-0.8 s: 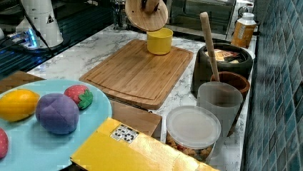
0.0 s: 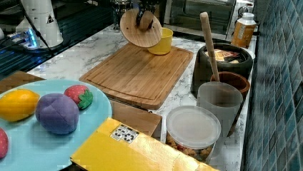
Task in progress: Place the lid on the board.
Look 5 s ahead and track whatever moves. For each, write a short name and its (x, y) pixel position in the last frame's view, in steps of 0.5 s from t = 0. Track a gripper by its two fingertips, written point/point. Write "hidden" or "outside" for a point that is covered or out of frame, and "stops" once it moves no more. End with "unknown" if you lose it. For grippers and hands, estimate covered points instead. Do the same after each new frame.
round wooden lid with knob: (141, 28) (132, 43) (124, 57) (117, 71) (120, 76) stops
black robot gripper: (137, 25)/(150, 28) (128, 39)/(140, 42) (119, 53)/(131, 56) (112, 65)/(125, 68) (111, 64)/(131, 68) (110, 60)/(138, 66) stops

